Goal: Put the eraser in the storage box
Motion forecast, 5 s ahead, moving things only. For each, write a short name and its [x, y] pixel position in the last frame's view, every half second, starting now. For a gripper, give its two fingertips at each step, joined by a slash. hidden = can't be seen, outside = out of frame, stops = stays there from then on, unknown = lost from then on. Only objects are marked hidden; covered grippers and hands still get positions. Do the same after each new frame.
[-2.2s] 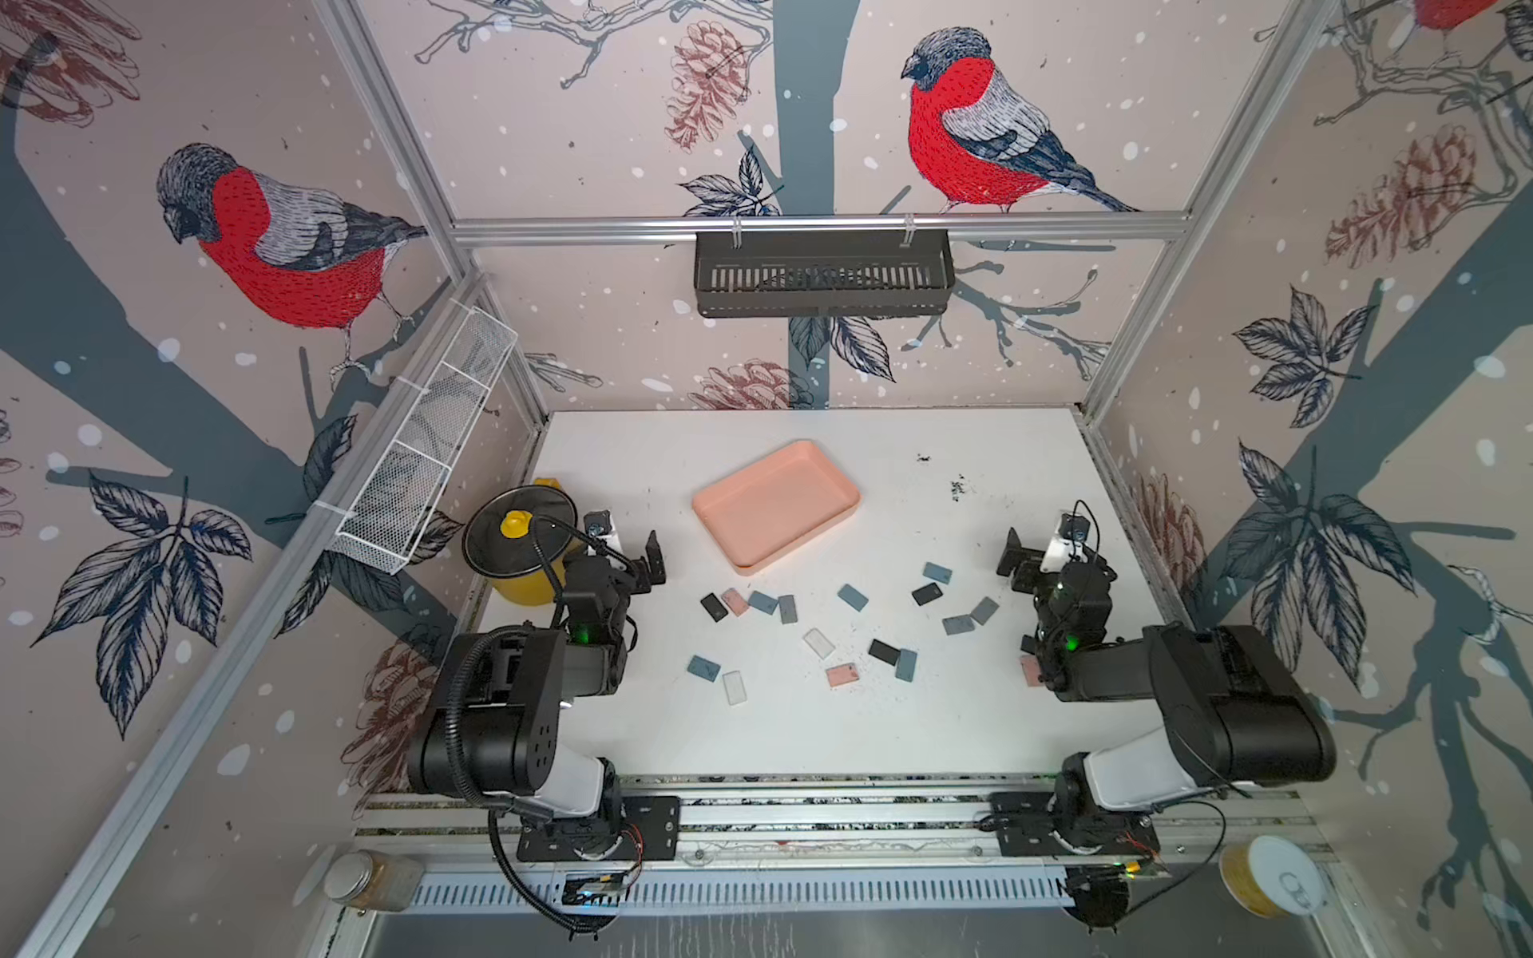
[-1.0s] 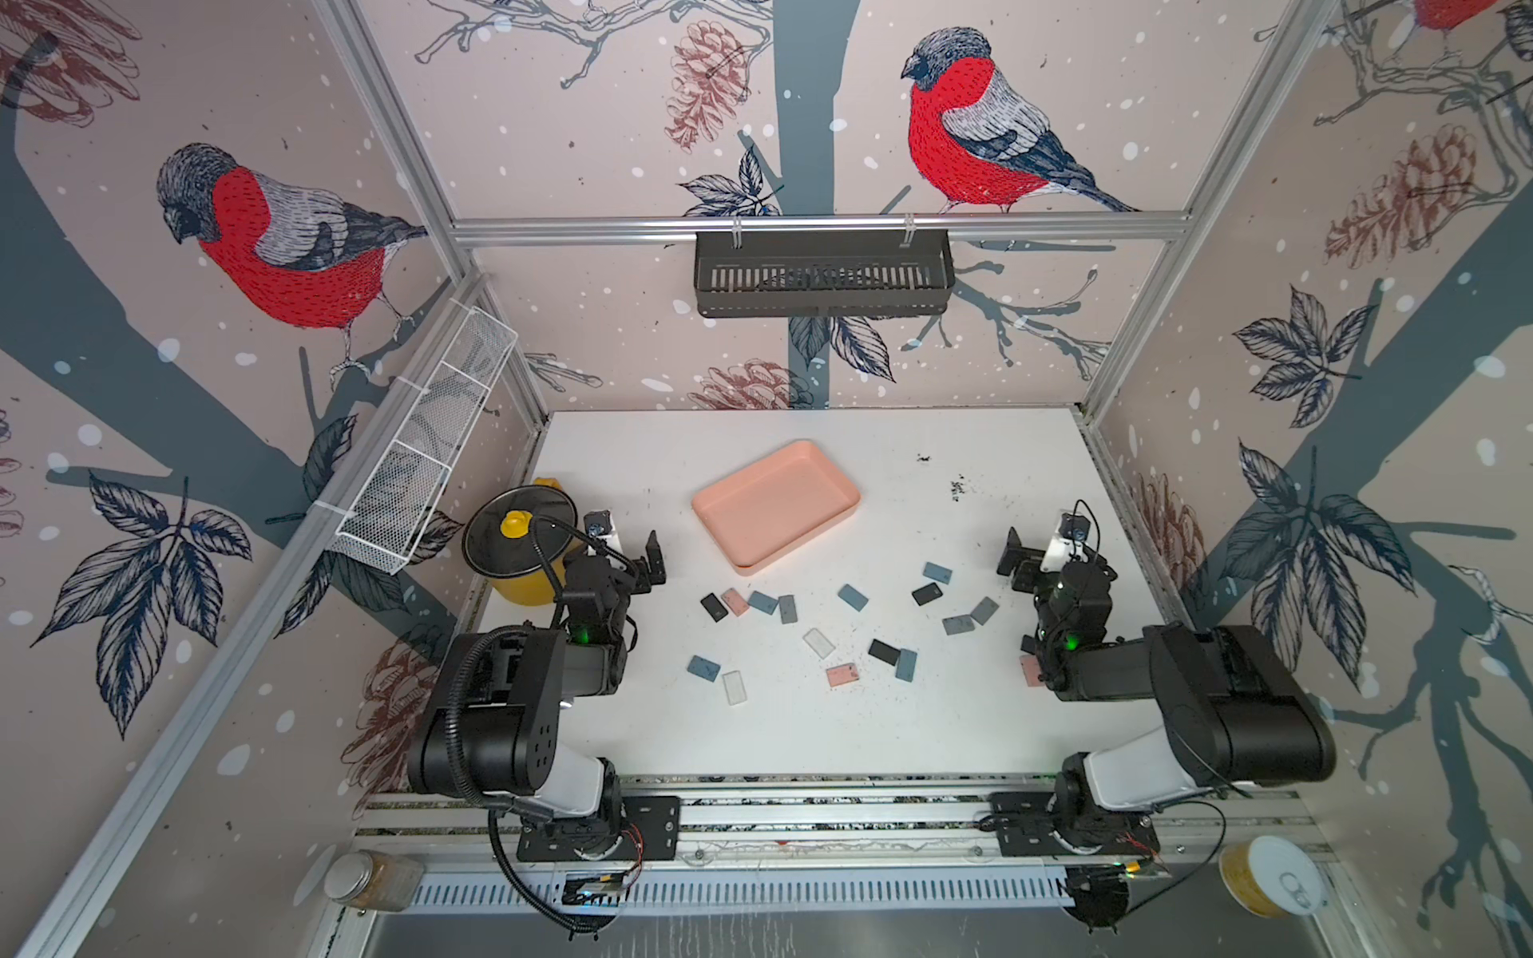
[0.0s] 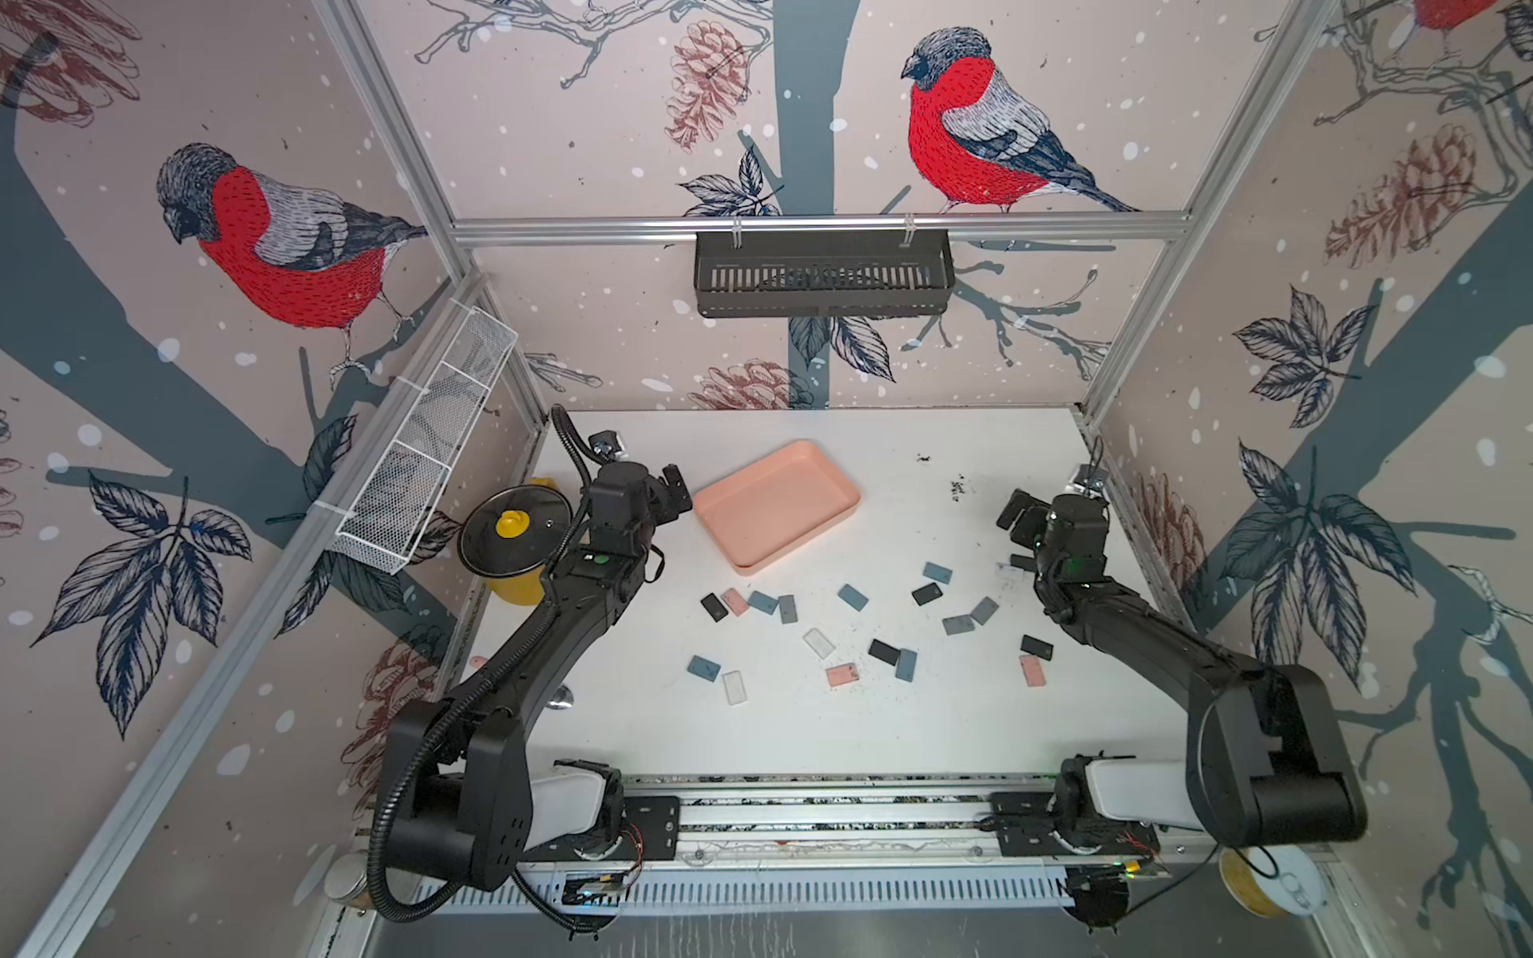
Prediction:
pink storage tray: [776, 503] [776, 503] [776, 503] [800, 496] [825, 490] [846, 483] [845, 489] [842, 512] [845, 491] stops
left gripper: [666, 465]/[690, 503] [704, 448]/[726, 484] [690, 465]/[714, 491] [717, 459]/[740, 484] [741, 453]/[764, 478] [757, 448]/[776, 477] [766, 457]/[785, 486] [766, 457]/[784, 486] [767, 458]/[786, 487] [774, 460]/[791, 489] [793, 463]/[814, 490]
right gripper: [999, 522]/[1018, 491] [889, 496]/[891, 460] [843, 489]/[841, 455] [862, 502]/[861, 475] [882, 514]/[882, 493] [905, 518]/[905, 499] [905, 517]/[905, 498] [906, 531]/[904, 512] [908, 518]/[908, 498] [910, 513]/[910, 485] [920, 555]/[920, 518]

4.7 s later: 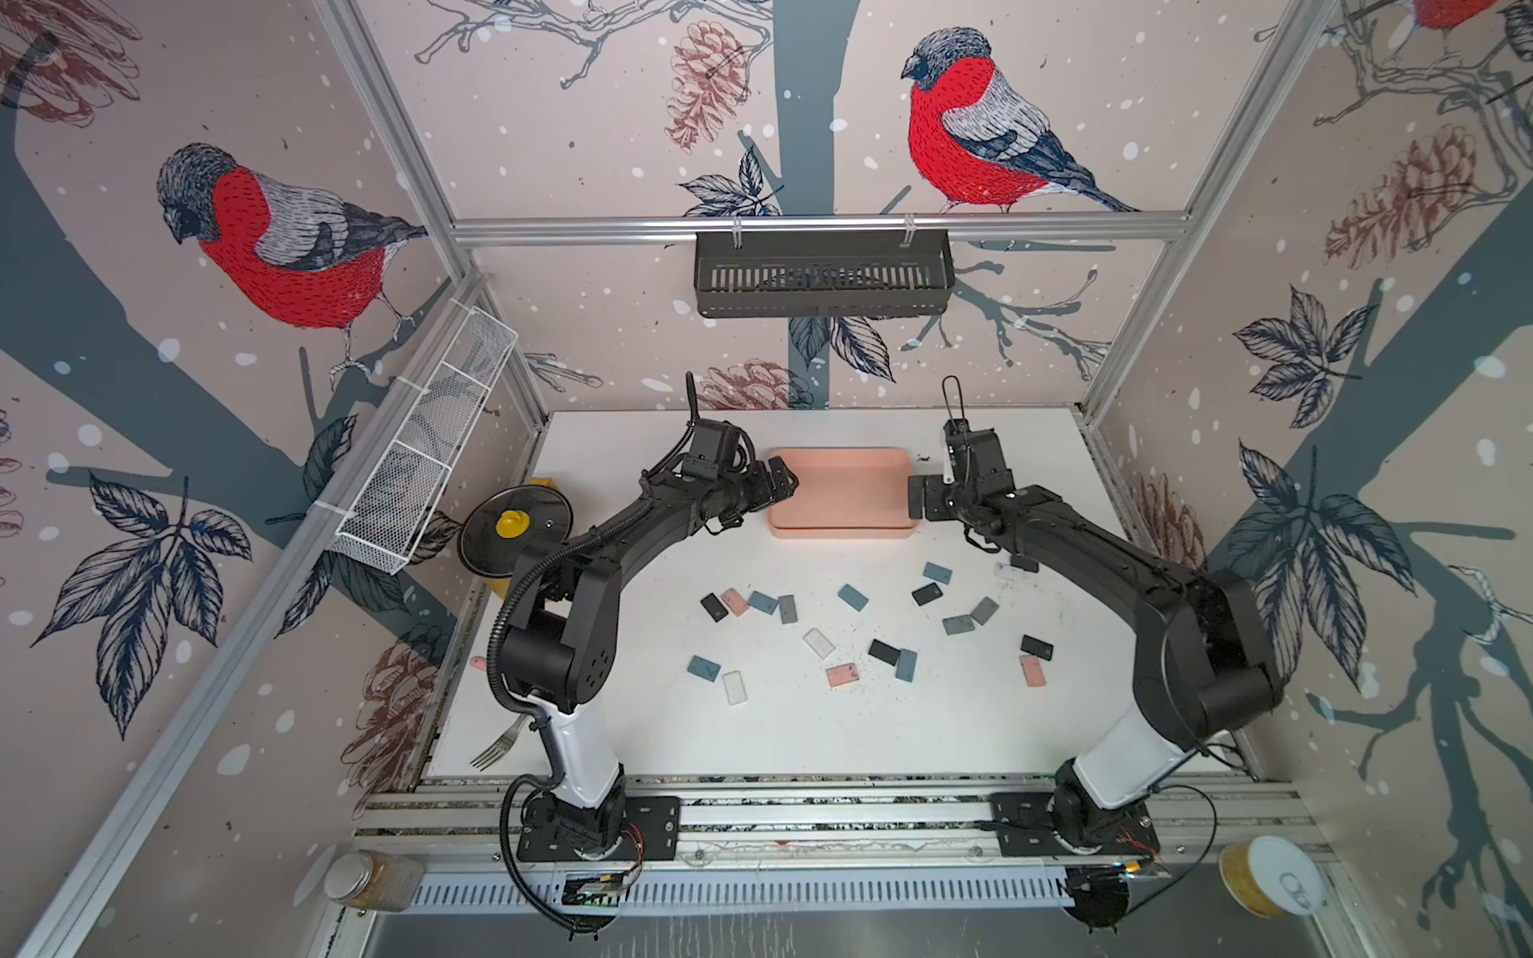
blue eraser: [937, 572] [937, 572] hidden hidden hidden hidden hidden hidden [901, 577] [901, 568] [908, 496]
left gripper: [778, 460]/[798, 489] [803, 464]/[825, 491] [823, 476]/[844, 500] [824, 477]/[846, 501] [824, 477]/[846, 501] [824, 477]/[846, 501] [824, 477]/[846, 501] [824, 475]/[846, 499] stops
right gripper: [910, 515]/[910, 477] [926, 582]/[926, 546] [923, 587]/[920, 553] [920, 582]/[917, 548] [912, 574]/[911, 539] [902, 568]/[901, 533] [891, 573]/[886, 540] [887, 582]/[882, 549] [890, 584]/[887, 559] [891, 575]/[889, 551] [899, 505]/[898, 481]

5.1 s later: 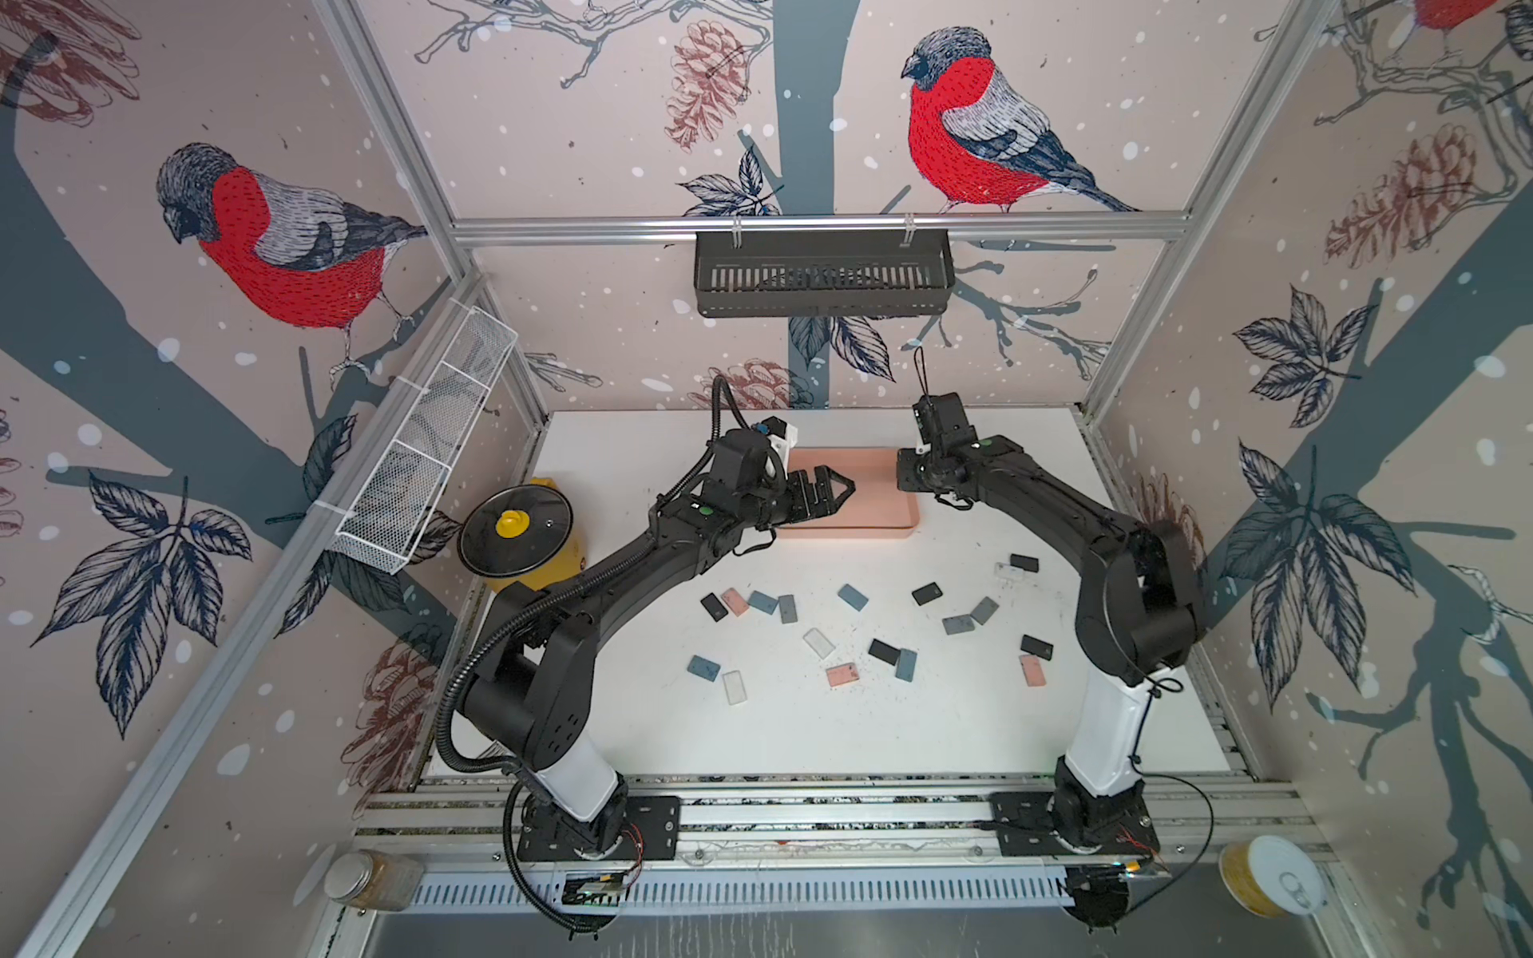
left gripper: [824, 467]/[855, 489] [822, 467]/[854, 489] [820, 467]/[853, 489] [819, 467]/[851, 489] [816, 464]/[849, 485] [802, 474]/[830, 497] [739, 535]/[755, 572] [721, 580]/[734, 613] [723, 592]/[738, 620] stops
right gripper: [901, 489]/[901, 465] [892, 486]/[892, 463] [884, 483]/[884, 461] [874, 476]/[872, 449] [874, 465]/[872, 430] [886, 498]/[884, 459] [859, 570]/[848, 529] [830, 611]/[814, 570] [836, 619]/[825, 578] [850, 613]/[841, 570] [858, 616]/[848, 572]

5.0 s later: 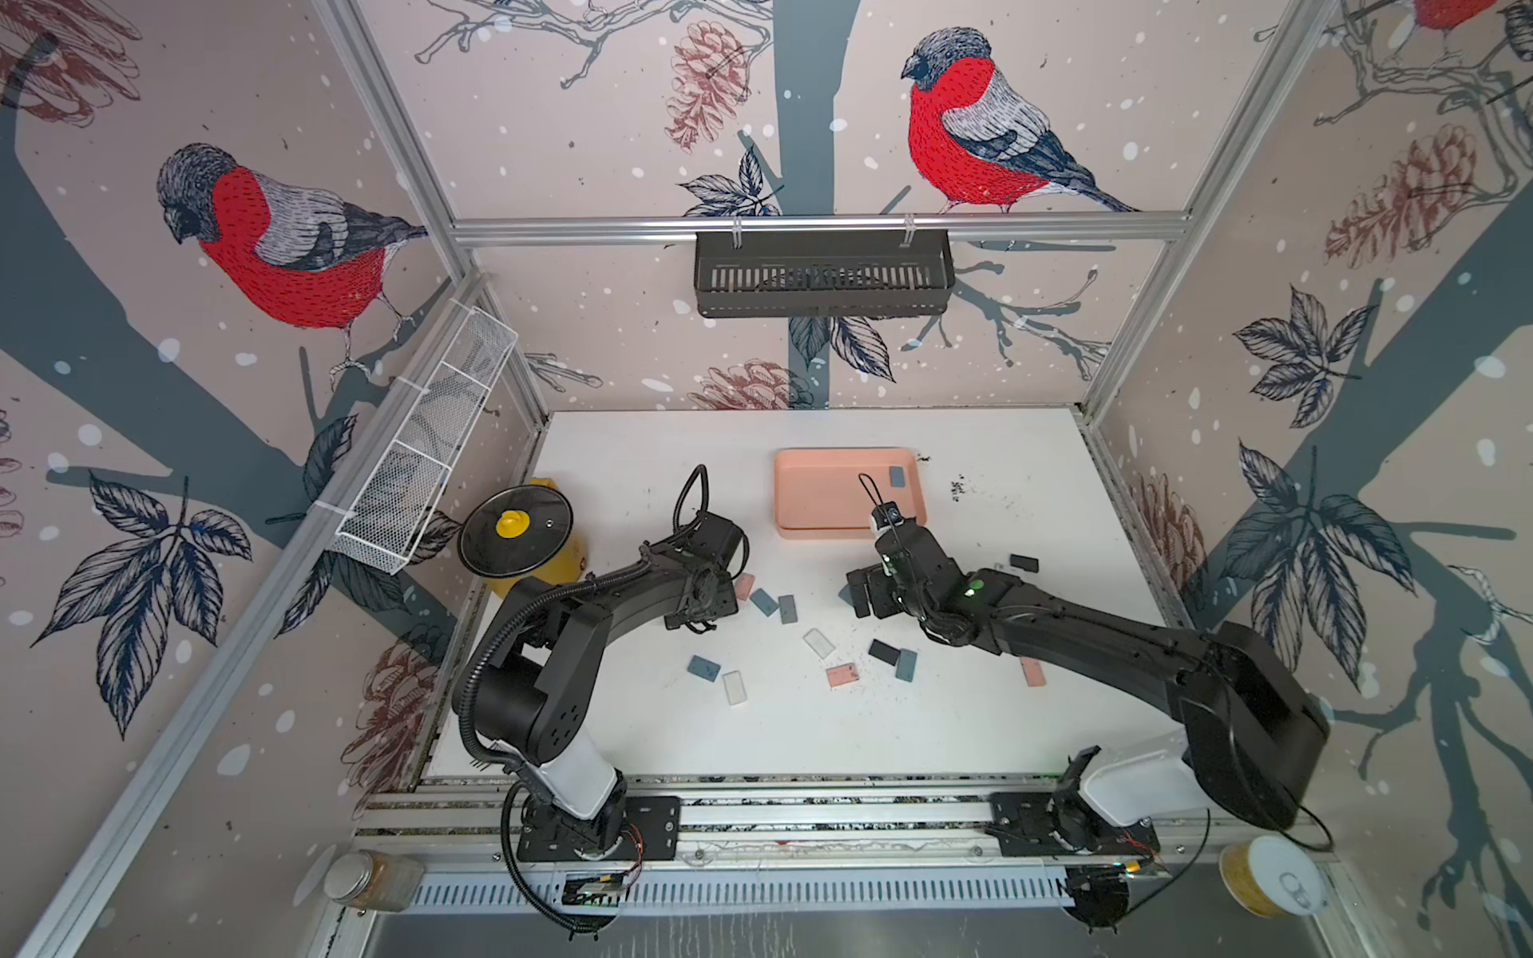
left gripper: [719, 596]/[731, 613] [721, 596]/[733, 613] [723, 596]/[735, 613] [725, 596]/[737, 613] [733, 562]/[745, 579] [781, 491]/[795, 505] [850, 467]/[865, 477] [867, 474]/[881, 484] stops
right gripper: [858, 616]/[848, 572] [860, 611]/[850, 570] [872, 608]/[862, 565] [874, 606]/[868, 563] [911, 570]/[908, 526] [956, 534]/[956, 496] stops

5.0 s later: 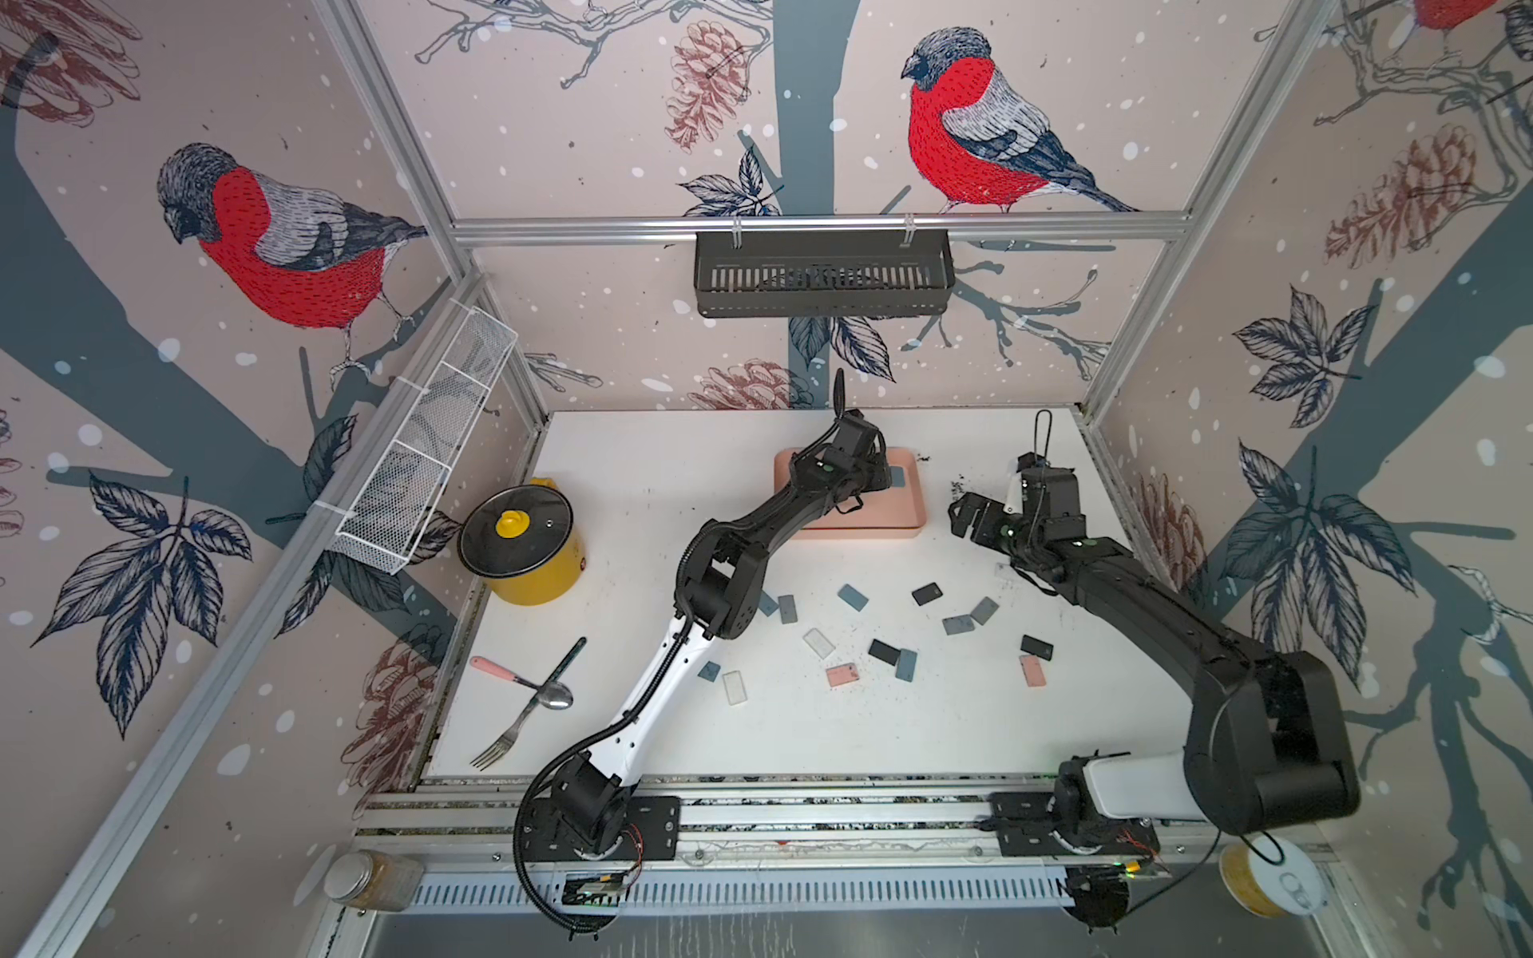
left gripper: [870, 477]/[884, 486] [870, 477]/[884, 486] [877, 462]/[893, 484] [886, 453]/[903, 481] [886, 415]/[901, 447] [843, 446]/[854, 484] [799, 494]/[808, 536] [782, 502]/[792, 546] [757, 501]/[771, 544] [751, 531]/[780, 556] [747, 553]/[786, 565]
right gripper: [951, 532]/[953, 498] [953, 532]/[956, 496] [953, 532]/[956, 496] [953, 532]/[956, 496] [935, 524]/[940, 490] [915, 519]/[918, 487] [905, 530]/[905, 506] [911, 541]/[910, 514] [913, 532]/[910, 493] [875, 588]/[867, 550] [846, 632]/[831, 594]

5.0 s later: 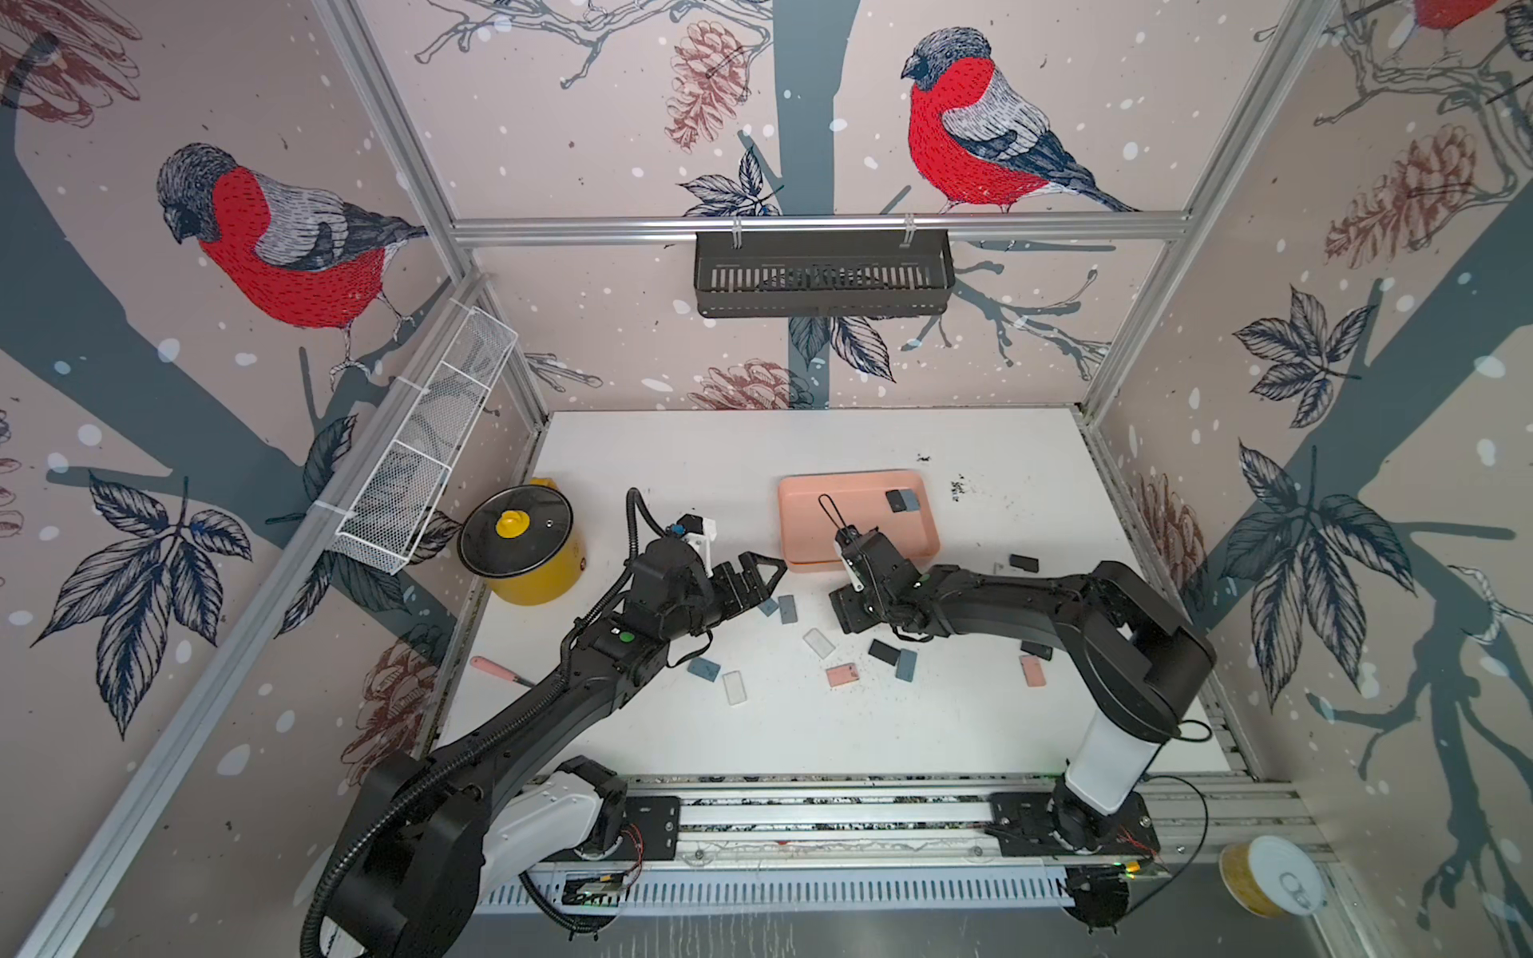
blue eraser: hidden [853, 604] [855, 608] [870, 572] [889, 517] [880, 504] [874, 503] stops
left gripper: [747, 553]/[786, 565] [747, 551]/[788, 563] [750, 548]/[790, 560] [755, 534]/[795, 546] [794, 512]/[835, 526] stops
right gripper: [846, 632]/[831, 594] [850, 630]/[838, 592] [853, 632]/[841, 596] [867, 596]/[858, 558] [885, 534]/[880, 502] [875, 519]/[870, 489] [867, 519]/[864, 488] [864, 516]/[861, 484] [858, 512]/[853, 476] [851, 519]/[844, 483] [854, 520]/[847, 488]

